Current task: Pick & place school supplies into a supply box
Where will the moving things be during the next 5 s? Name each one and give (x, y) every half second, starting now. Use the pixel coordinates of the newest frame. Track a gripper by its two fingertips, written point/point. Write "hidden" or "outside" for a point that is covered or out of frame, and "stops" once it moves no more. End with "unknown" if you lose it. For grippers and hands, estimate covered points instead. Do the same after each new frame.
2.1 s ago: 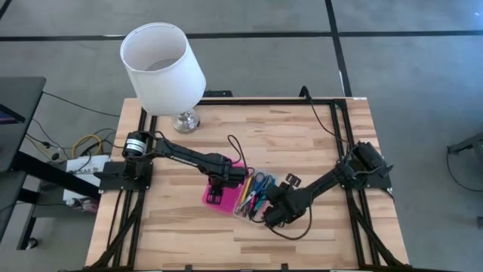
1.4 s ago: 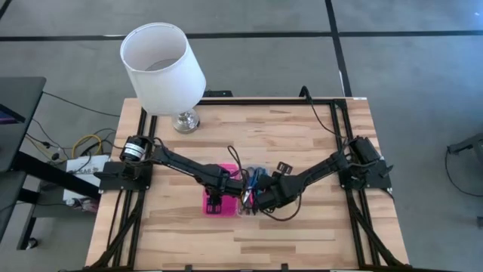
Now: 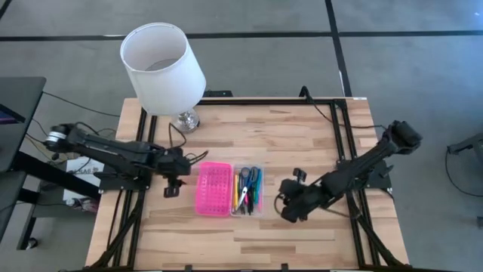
pink-lidded supply box: (229, 190) (229, 190) (229, 190) (228, 190) (227, 189) (228, 191) (229, 192) (228, 191) (231, 189) (236, 189) (241, 190)
robot's left gripper: (187, 175)/(186, 183) (190, 180)/(190, 188) (191, 180)/(191, 188) (192, 181)/(193, 189) (197, 180)/(197, 188) (200, 187)/(200, 194) (199, 188)/(199, 196) (200, 184)/(200, 192) (208, 177)/(209, 185) (220, 178)/(221, 187) (226, 182)/(227, 191)
robot's right gripper: (277, 197)/(278, 192) (278, 194)/(279, 190) (270, 197)/(271, 193) (263, 195)/(263, 191) (262, 195)/(262, 191) (261, 194)/(262, 191) (261, 194)/(262, 190) (260, 194)/(261, 191) (258, 194)/(259, 191) stops

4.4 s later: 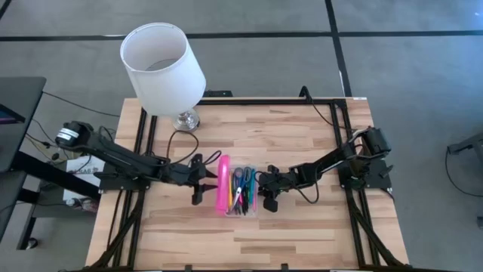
robot's left gripper: (218, 177)/(218, 186) (227, 183)/(227, 191) (218, 178)/(219, 186) (217, 185)/(217, 193) (221, 188)/(221, 195) (225, 183)/(226, 191) stops
robot's right gripper: (257, 193)/(257, 190) (256, 192)/(257, 189) (265, 188)/(266, 185) (254, 181)/(255, 177) (252, 189)/(252, 185) (250, 187)/(250, 183) (254, 189)/(254, 186) (254, 186)/(254, 182) (258, 181)/(259, 177) stops

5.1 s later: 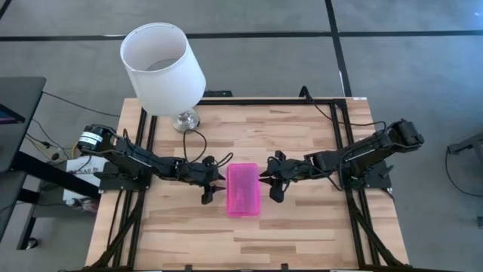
robot's left gripper: (226, 179)/(226, 187) (226, 177)/(226, 184) (227, 174)/(227, 182) (227, 173)/(227, 181) (227, 173)/(227, 181) (227, 172)/(227, 180) (226, 167)/(227, 174) (211, 155)/(210, 164) (196, 155)/(195, 163) (185, 152)/(183, 160) (190, 158)/(189, 165)
robot's right gripper: (259, 180)/(259, 177) (259, 180)/(259, 177) (260, 180)/(260, 177) (260, 180)/(260, 177) (260, 180)/(260, 177) (260, 180)/(260, 177) (265, 176)/(266, 173) (283, 154)/(284, 150) (293, 159)/(294, 156) (306, 152)/(306, 149) (303, 156)/(303, 153)

